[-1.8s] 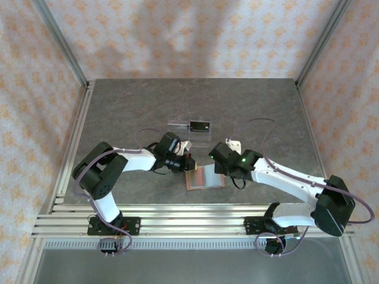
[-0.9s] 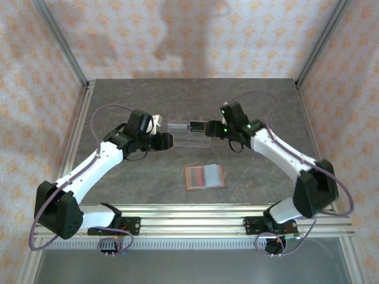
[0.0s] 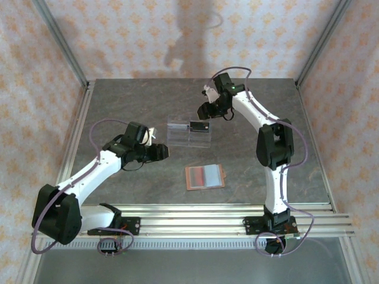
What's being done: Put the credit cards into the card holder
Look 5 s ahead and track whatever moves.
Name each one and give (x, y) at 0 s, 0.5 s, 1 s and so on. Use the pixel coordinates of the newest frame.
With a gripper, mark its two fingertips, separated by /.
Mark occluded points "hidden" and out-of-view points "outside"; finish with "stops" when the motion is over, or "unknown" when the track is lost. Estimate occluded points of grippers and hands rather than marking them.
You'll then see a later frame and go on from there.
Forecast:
clear acrylic card stand: (189, 133) (188, 135) (192, 134) (196, 132) (202, 131) (209, 129) (214, 129) (218, 129) stops
black credit card: (200, 127) (198, 130) (201, 132) (203, 134) (206, 135) (210, 134) (214, 133) (218, 133) (220, 134) (220, 132) (216, 144)
robot's left gripper: (159, 156)/(168, 154) (159, 157)/(167, 155) (159, 156)/(168, 155) (162, 157)/(170, 155) (164, 157)/(172, 155) (163, 158)/(171, 157) (163, 161)/(170, 158) (164, 161)/(171, 159) (163, 163)/(171, 161) (163, 163)/(171, 161) (175, 167)/(181, 166)
robot's right gripper: (200, 118)/(208, 116) (203, 121)/(207, 120) (206, 127)/(208, 126) (208, 139)/(210, 140) (219, 135)/(219, 135) (221, 132)/(229, 134) (211, 132)/(228, 132) (218, 133)/(230, 132) (224, 132)/(227, 131) (224, 132)/(224, 132) (222, 139)/(222, 139)

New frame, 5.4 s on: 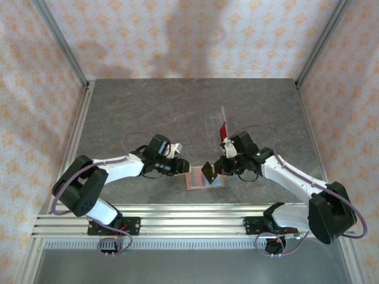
black credit card: (209, 173) (208, 176) (208, 177) (207, 176) (207, 175) (204, 175) (195, 175) (193, 175) stops
robot's left gripper: (186, 171)/(191, 170) (187, 172)/(191, 171) (186, 174)/(190, 173) (187, 174)/(190, 173) (187, 174)/(189, 174) (187, 175)/(189, 174) (187, 175)/(189, 174) (185, 175)/(188, 174) (184, 174)/(187, 174) (182, 176)/(182, 176) (180, 177)/(181, 177)
robot's right gripper: (214, 170)/(214, 170) (213, 174)/(213, 174) (213, 176)/(214, 176) (210, 175)/(210, 175) (210, 174)/(210, 174) (206, 177)/(209, 177) (198, 176)/(200, 177) (194, 176)/(200, 177) (200, 175)/(203, 175) (197, 173)/(201, 173) (196, 173)/(198, 173)

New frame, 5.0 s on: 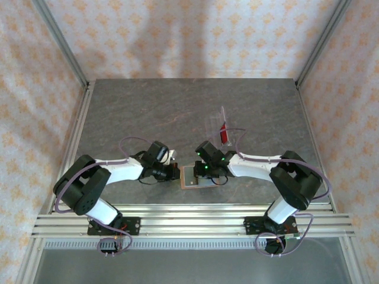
robot's left gripper: (180, 177)/(181, 177) (181, 177)/(181, 177) (174, 168)/(176, 168) (170, 156)/(176, 155) (169, 159)/(175, 158) (168, 162)/(174, 161) (168, 164)/(174, 163) (168, 165)/(174, 164) stops
robot's right gripper: (196, 173)/(198, 173) (193, 174)/(197, 174) (199, 165)/(206, 165) (235, 132)/(243, 136) (227, 130)/(237, 133) (221, 136)/(235, 133) (229, 134)/(241, 131) (233, 133)/(239, 131) (234, 132)/(236, 131) (232, 133)/(238, 131) (234, 134)/(242, 131)

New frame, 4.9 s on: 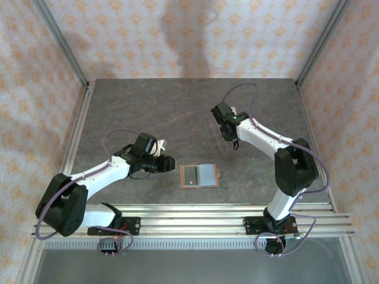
red credit card: hidden hidden hidden hidden hidden hidden hidden hidden hidden (224, 130) (212, 137)
robot's left gripper: (169, 167)/(175, 166) (169, 167)/(176, 167) (170, 168)/(176, 167) (170, 168)/(176, 167) (171, 167)/(177, 166) (171, 168)/(177, 167) (171, 168)/(177, 167) (171, 167)/(178, 167) (172, 165)/(178, 164) (178, 155)/(183, 154) (191, 143)/(194, 142)
robot's right gripper: (233, 133)/(241, 130) (235, 134)/(242, 131) (237, 132)/(242, 130) (237, 132)/(242, 130) (235, 136)/(242, 132) (237, 133)/(243, 129) (239, 132)/(242, 130) (238, 133)/(238, 133) (236, 134)/(236, 134) (228, 130)/(228, 130) (213, 143)/(213, 143)

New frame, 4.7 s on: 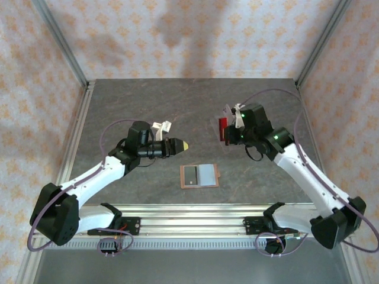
red credit card: (224, 130) (204, 141) (203, 143) (203, 146) (202, 147) (201, 152) (195, 168) (196, 173) (196, 173) stops
robot's left gripper: (184, 148)/(188, 147) (195, 142)/(197, 141) (196, 143)/(198, 141) (196, 147)/(198, 145) (200, 145)/(200, 144) (198, 150)/(198, 150) (192, 166)/(193, 166) (195, 170)/(195, 170) (197, 169)/(197, 169) (197, 172)/(197, 172) (197, 173)/(197, 173)
robot's right gripper: (225, 133)/(225, 133) (207, 144)/(207, 144) (206, 146)/(206, 146) (206, 150)/(206, 150) (205, 150)/(205, 150) (205, 152)/(211, 154) (214, 166)/(222, 168) (213, 169)/(221, 172) (212, 170)/(220, 172) (213, 171)/(222, 173) (214, 171)/(224, 173)

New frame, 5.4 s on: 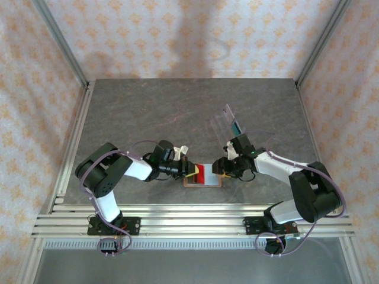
red credit card: (200, 174) (203, 174) (204, 173) (205, 175) (203, 175) (204, 175) (207, 177) hidden hidden (207, 177) hidden
robot's left gripper: (198, 171)/(198, 171) (201, 171)/(201, 171) (203, 171)/(203, 171) (203, 172)/(205, 171) (199, 172)/(203, 170) (197, 173)/(202, 171) (204, 176)/(209, 175) (192, 171)/(196, 170) (190, 174)/(192, 174) stops
robot's right gripper: (213, 172)/(222, 174) (213, 172)/(221, 174) (212, 172)/(221, 174) (213, 171)/(223, 173) (220, 168)/(230, 169) (220, 169)/(231, 170) (221, 170)/(231, 171) (214, 171)/(234, 174) (201, 174)/(222, 172) (206, 175)/(227, 172) (202, 178)/(223, 174)

